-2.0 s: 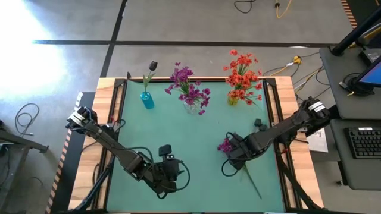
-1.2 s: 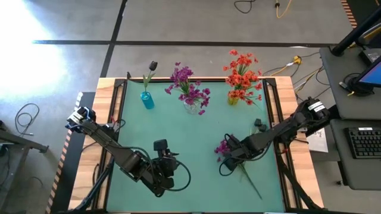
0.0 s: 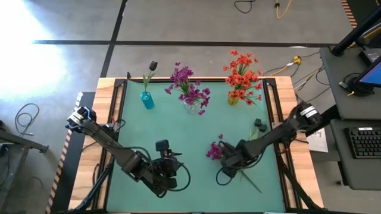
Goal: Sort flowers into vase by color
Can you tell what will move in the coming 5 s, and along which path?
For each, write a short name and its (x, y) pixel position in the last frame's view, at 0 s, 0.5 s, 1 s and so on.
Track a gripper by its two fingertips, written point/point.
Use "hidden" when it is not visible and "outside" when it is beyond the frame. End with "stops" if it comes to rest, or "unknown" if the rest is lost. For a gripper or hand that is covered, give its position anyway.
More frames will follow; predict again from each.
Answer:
purple flower sprig: (229, 161) (227, 158) (221, 153) (209, 149) (201, 146) (201, 117) (208, 98) (216, 95) (221, 95) (217, 94) (205, 91)
robot's left gripper: (182, 154)/(184, 162) (184, 156)/(185, 164) (182, 163)/(182, 171) (177, 171)/(178, 179) (179, 165)/(181, 172) (175, 152)/(178, 158) (177, 131)/(179, 137) (183, 132)/(183, 137) (174, 127)/(175, 131) (175, 123)/(176, 126) (177, 122)/(178, 124)
robot's right gripper: (229, 166)/(235, 156) (229, 163)/(233, 158) (227, 155)/(227, 155) (209, 151)/(209, 151) (198, 153)/(198, 152) (198, 120)/(198, 120) (198, 97)/(198, 97) (214, 96)/(214, 96) (215, 98)/(215, 98) (211, 95)/(211, 94) (202, 91)/(202, 91)

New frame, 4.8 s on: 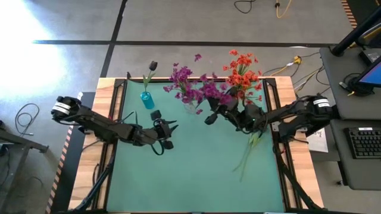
purple flower sprig: (211, 93) (198, 89) (198, 84) (197, 83) (195, 85) (196, 90) (193, 95) stops
robot's left gripper: (177, 122)/(178, 125) (177, 121)/(178, 124) (177, 121)/(178, 124) (177, 121)/(178, 124) (177, 121)/(178, 124) (177, 121)/(178, 124) (176, 121)/(178, 124) (176, 121)/(178, 124) (176, 121)/(178, 124) (177, 122)/(178, 125) (189, 136)/(190, 139)
robot's right gripper: (205, 93)/(205, 93) (198, 89)/(198, 89) (198, 84)/(198, 84) (197, 83)/(197, 83) (196, 86)/(196, 85) (194, 89)/(196, 87) (192, 97)/(199, 90) (195, 103)/(205, 93) (205, 114)/(213, 103) (212, 131)/(220, 123) (233, 160)/(240, 152)

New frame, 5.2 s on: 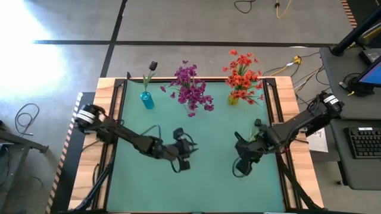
black tulip: (249, 142) (249, 142) (249, 142) (249, 142) (249, 142) (249, 142) (249, 143) (246, 144) (237, 143) (221, 138) (208, 136)
robot's left gripper: (197, 145)/(198, 148) (208, 156)/(209, 160) (230, 163)/(232, 166) (233, 165)/(235, 170) (233, 163)/(236, 172) (234, 163)/(237, 171) (234, 164)/(235, 165) (228, 162)/(228, 162) (216, 160)/(216, 160) (202, 156)/(202, 156) (190, 157)/(190, 157)
robot's right gripper: (241, 170)/(247, 162) (249, 176)/(253, 166) (246, 161)/(247, 150) (245, 162)/(246, 150) (245, 162)/(245, 150) stops

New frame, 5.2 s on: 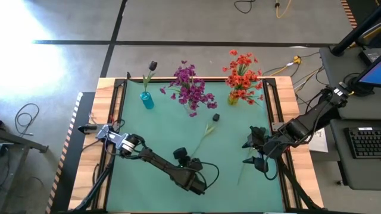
black tulip: (204, 136) (204, 136) (204, 136) (204, 136) (204, 136) (204, 136) (204, 136) (205, 143) (198, 151) (189, 152) (197, 157)
robot's left gripper: (188, 158)/(189, 160) (194, 148)/(196, 154) (197, 135)/(198, 138) (205, 143)/(205, 144) (204, 136)/(207, 141) (203, 132)/(207, 138) (204, 134)/(206, 136) (206, 140)/(206, 140) (196, 151)/(196, 151) (188, 149)/(188, 149) (195, 155)/(195, 155)
robot's right gripper: (243, 161)/(243, 149) (244, 162)/(243, 148) (244, 162)/(243, 148) (243, 161)/(242, 148) (241, 159)/(241, 146) (237, 152)/(239, 139) (237, 153)/(239, 140) (237, 153)/(239, 140) (237, 153)/(238, 140) (220, 162)/(220, 147) (204, 162)/(204, 145)

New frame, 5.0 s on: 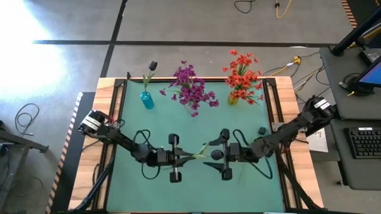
black tulip: (197, 157) (201, 156) (203, 153) (205, 150) (206, 149) (208, 148) (208, 148) (200, 144) (167, 120) (145, 83) (141, 78)
robot's left gripper: (195, 155)/(195, 155) (197, 156)/(197, 156) (199, 151)/(199, 151) (198, 144)/(200, 150) (197, 142)/(201, 152) (204, 145)/(207, 155) (210, 148)/(211, 151) (209, 148)/(209, 148) (174, 113)/(174, 113) (150, 83)/(150, 83) (150, 72)/(150, 72)
robot's right gripper: (204, 162)/(204, 145) (202, 161)/(201, 145) (200, 155)/(199, 143) (199, 150)/(199, 149) (203, 149)/(203, 149) (203, 148)/(203, 148) (203, 148)/(203, 148) (205, 151)/(205, 142) (213, 148)/(212, 136) (208, 151)/(208, 139) (208, 150)/(208, 138)

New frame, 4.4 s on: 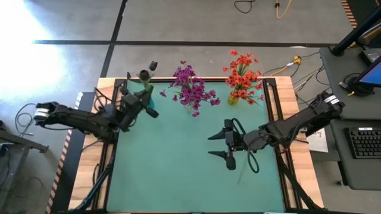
black tulip: (145, 84) (142, 79) (136, 76) (131, 76) (130, 74) (130, 73) (132, 74) (137, 79) (143, 85) stops
robot's left gripper: (153, 87)/(153, 87) (149, 73)/(149, 73) (143, 73)/(143, 73) (138, 73)/(138, 73) (136, 72)/(136, 72) (136, 72)/(136, 72) (138, 73)/(138, 73) (139, 74)/(143, 75) (138, 78)/(146, 79) (136, 85)/(145, 87) (139, 97)/(148, 101)

